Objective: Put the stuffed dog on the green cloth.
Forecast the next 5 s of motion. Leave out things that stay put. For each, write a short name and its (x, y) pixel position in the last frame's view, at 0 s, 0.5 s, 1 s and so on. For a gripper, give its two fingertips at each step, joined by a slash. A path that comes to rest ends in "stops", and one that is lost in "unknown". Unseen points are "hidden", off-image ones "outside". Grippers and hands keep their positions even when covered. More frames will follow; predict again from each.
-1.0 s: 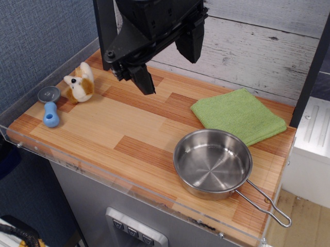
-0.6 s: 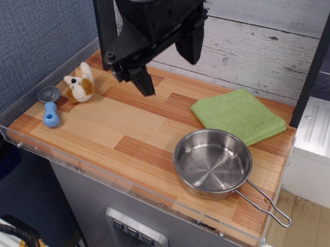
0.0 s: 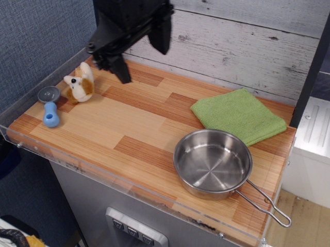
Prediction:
white and brown stuffed dog: (80, 83) (80, 83) (80, 83) (80, 83) (80, 83) (80, 84) (80, 85) (88, 77) (113, 54) (179, 41) (230, 51)
black robot gripper: (127, 82)/(164, 53) (105, 72)/(138, 46) (94, 72)/(123, 48) (85, 75)/(111, 53) (80, 86)/(105, 65) (77, 95)/(100, 77) (81, 94)/(94, 82) (90, 80)/(98, 73) (115, 56)/(123, 49) (182, 42)/(190, 35) (233, 52)/(242, 45)

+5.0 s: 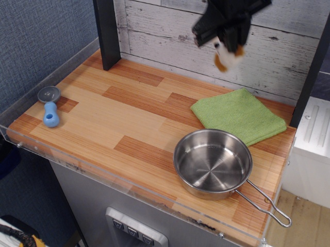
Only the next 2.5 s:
white and brown stuffed dog: (230, 51) (239, 84) (236, 101) (230, 109) (233, 111) (235, 111)
black robot gripper: (233, 52)/(242, 45) (241, 85)/(251, 80) (238, 103)/(248, 99) (229, 105)/(243, 98) (219, 107)/(247, 95) (214, 99)/(251, 84)

